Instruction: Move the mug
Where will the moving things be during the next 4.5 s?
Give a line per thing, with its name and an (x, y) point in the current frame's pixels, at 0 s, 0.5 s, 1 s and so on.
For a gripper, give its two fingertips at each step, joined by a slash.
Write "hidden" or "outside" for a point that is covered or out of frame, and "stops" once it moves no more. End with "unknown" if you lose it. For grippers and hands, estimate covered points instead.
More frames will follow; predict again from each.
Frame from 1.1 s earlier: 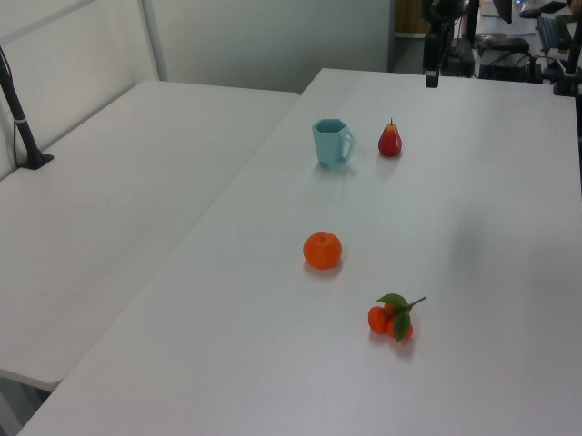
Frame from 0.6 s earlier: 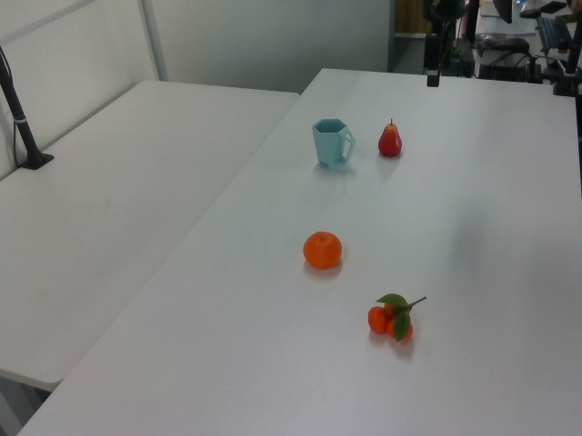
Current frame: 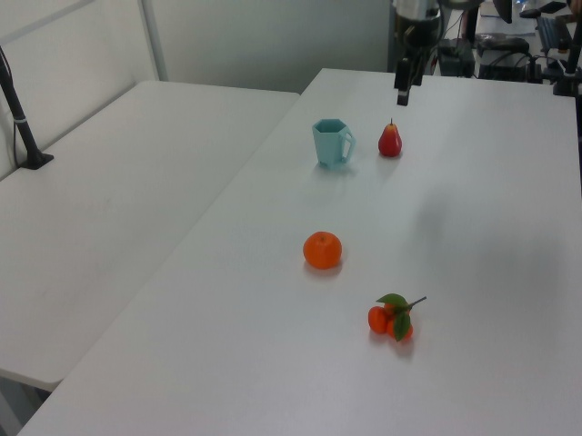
light blue hexagonal mug: (332, 143) (332, 143) (332, 143) (332, 143) (329, 140) (349, 138) (403, 176) (416, 182) (421, 183) (421, 183)
gripper: (416, 85)/(403, 103) (387, 117)/(374, 135) (368, 132)/(353, 150) (355, 147)/(345, 157) (350, 149)/(346, 153) (368, 144)/(364, 148) (431, 182)/(428, 187) (442, 179)/(434, 193) (442, 119)/(427, 142) (454, 71)/(438, 91)

